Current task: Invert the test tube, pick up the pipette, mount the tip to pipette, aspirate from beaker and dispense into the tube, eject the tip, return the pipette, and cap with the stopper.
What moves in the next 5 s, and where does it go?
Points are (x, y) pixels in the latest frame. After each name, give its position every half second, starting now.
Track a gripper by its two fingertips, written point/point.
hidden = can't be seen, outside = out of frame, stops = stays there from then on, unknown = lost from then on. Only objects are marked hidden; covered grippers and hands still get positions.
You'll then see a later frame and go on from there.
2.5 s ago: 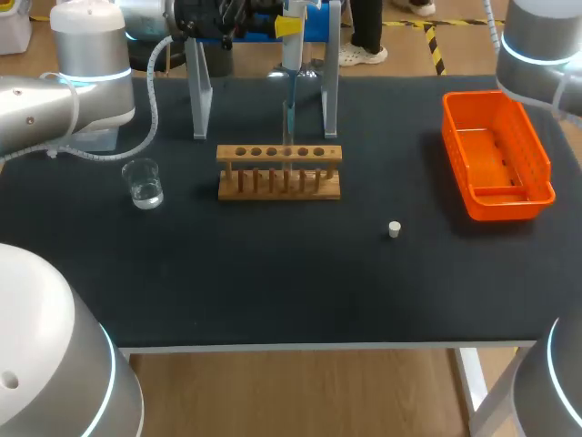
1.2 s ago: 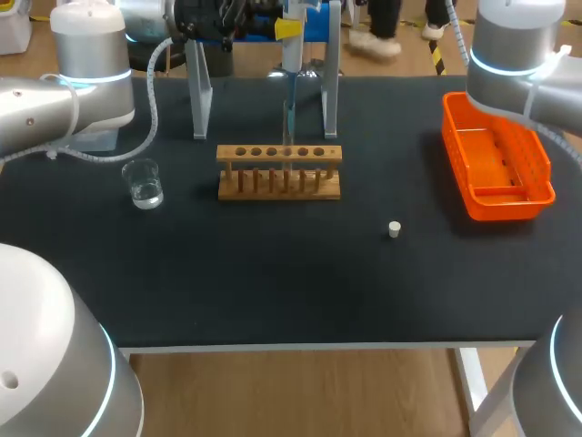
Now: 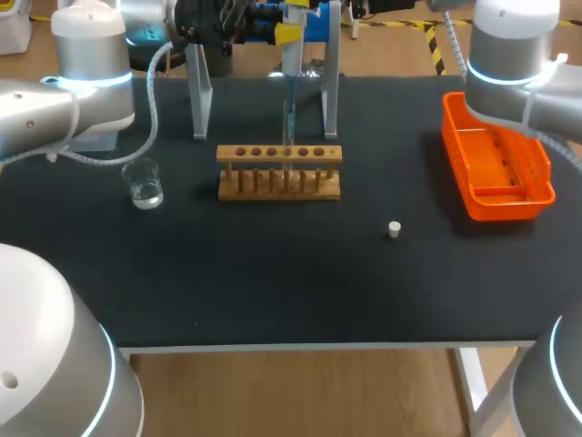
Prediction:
white and blue pipette: (292, 43) (292, 38) (292, 37) (292, 36) (292, 36) (292, 36) (292, 36) (292, 36) (292, 36) (292, 36) (293, 31)
robot's right gripper: outside outside outside (373, 30)/outside (357, 108)/(355, 71) (323, 132)/(323, 98) (290, 142)/(291, 109) (278, 147)/(283, 114) (275, 151)/(280, 117) (272, 157)/(277, 122) (272, 157)/(276, 122)

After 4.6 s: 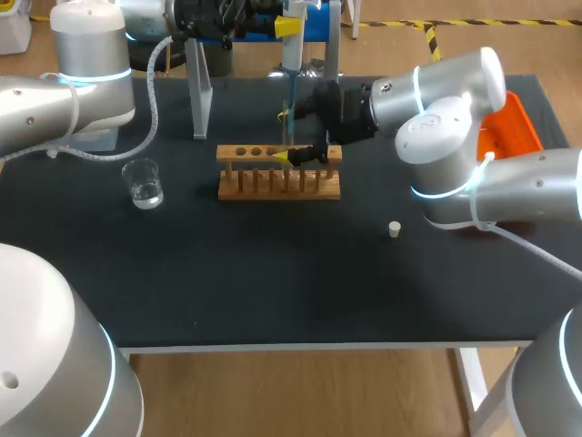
white and blue pipette: (292, 36) (293, 30) (295, 23) (296, 16) (298, 7) (302, 2) (266, 16) (254, 59) (257, 120) (263, 120) (269, 120)
translucent blue pipette tip: (290, 121) (291, 116) (291, 109) (292, 103) (291, 95) (292, 89) (257, 107) (248, 145) (257, 197) (263, 196) (268, 196)
robot's left gripper: (306, 12)/(302, 21) (307, 6)/(304, 15) outside/(305, 7) outside/(309, 0) outside outside outside (248, 46)/(247, 56) (266, 90)/(267, 101) (277, 92)/(279, 103) (279, 91)/(280, 102)

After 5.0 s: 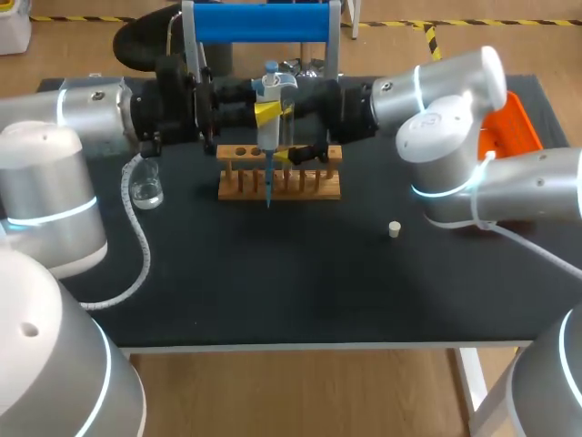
robot's right gripper: (272, 156)/(277, 121) (295, 157)/(299, 121) (320, 147)/(324, 111) (334, 155)/(334, 116) (304, 155)/(302, 118) (278, 139)/(275, 108) (266, 135)/(263, 108) (259, 133)/(256, 113) (252, 134)/(250, 116) stops

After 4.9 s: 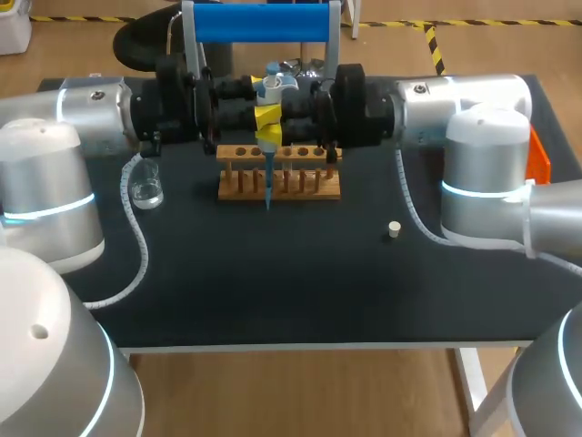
white and blue pipette: (270, 122) (304, 119) (344, 110) (384, 101) (425, 92) (503, 69) (547, 61) (556, 60) (558, 61) stops
translucent blue pipette tip: (268, 198) (296, 197) (331, 188) (366, 180) (401, 172) (469, 148) (510, 141) (518, 140) (521, 139) stops
robot's left gripper: (278, 87)/(281, 105) (276, 76)/(282, 117) stops
robot's right gripper: (252, 130)/(250, 119) (287, 129)/(283, 118) (361, 115)/(355, 105) (375, 113)/(369, 103) (413, 101)/(407, 91) (492, 79)/(485, 68) (534, 73)/(527, 63) (553, 69)/(546, 60) stops

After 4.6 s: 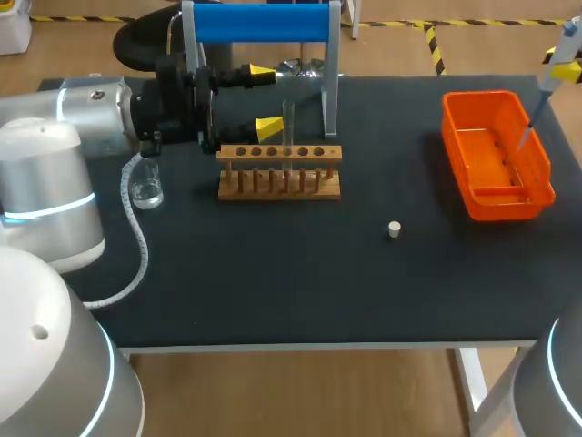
robot's left gripper: (276, 76)/(282, 117) (278, 76)/(284, 117) (334, 56)/(340, 96) (383, 34)/(387, 73) (412, 28)/(415, 65) (447, 10)/(449, 47) (484, 5)/(482, 37) (485, 17)/(484, 22) (515, 7)/(515, 7) (553, 5)/(553, 5) outside

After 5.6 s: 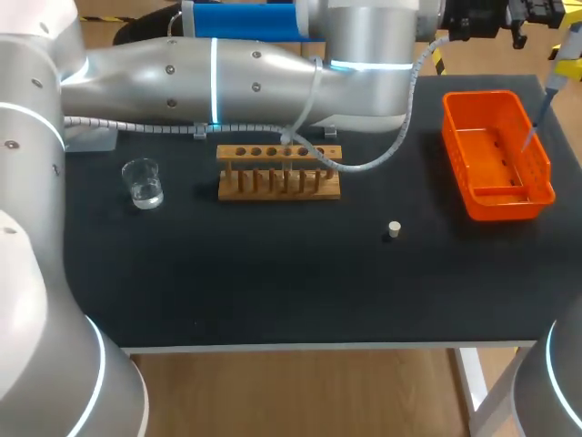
translucent blue pipette tip: (528, 138) (528, 138) (527, 140) (521, 155) (515, 170) (512, 176) stops
robot's left gripper: outside outside outside outside outside outside outside outside/(557, 24) (486, 14)/(495, 48) (419, 55)/(422, 91) (361, 86)/(361, 122)

